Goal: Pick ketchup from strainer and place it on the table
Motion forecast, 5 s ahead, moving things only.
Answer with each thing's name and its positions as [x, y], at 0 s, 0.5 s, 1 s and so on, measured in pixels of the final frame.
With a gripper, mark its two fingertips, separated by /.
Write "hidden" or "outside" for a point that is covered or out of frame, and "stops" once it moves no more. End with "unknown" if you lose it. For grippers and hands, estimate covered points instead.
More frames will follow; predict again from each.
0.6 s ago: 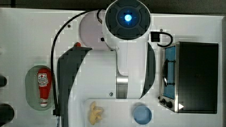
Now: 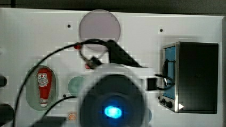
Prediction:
red ketchup bottle: [44, 86] [44, 86] [44, 86] [44, 86] [44, 86] [45, 85] [46, 84] [39, 87] [36, 90] [56, 72] hidden
gripper: [119, 84]/[99, 66] [74, 78]/[54, 69] [38, 85]/[16, 82] [35, 87]/[15, 88] [51, 86]/[35, 85] [52, 86]/[37, 85] [50, 84]/[40, 83] [38, 89]/[27, 87] [36, 92]/[24, 91] [57, 71]/[43, 70] [106, 54]/[92, 52]

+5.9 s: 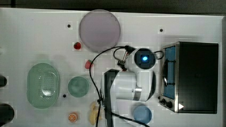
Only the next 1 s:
gripper: [135, 70]/[125, 67] [122, 73]/[112, 71] [125, 76]/[111, 72]

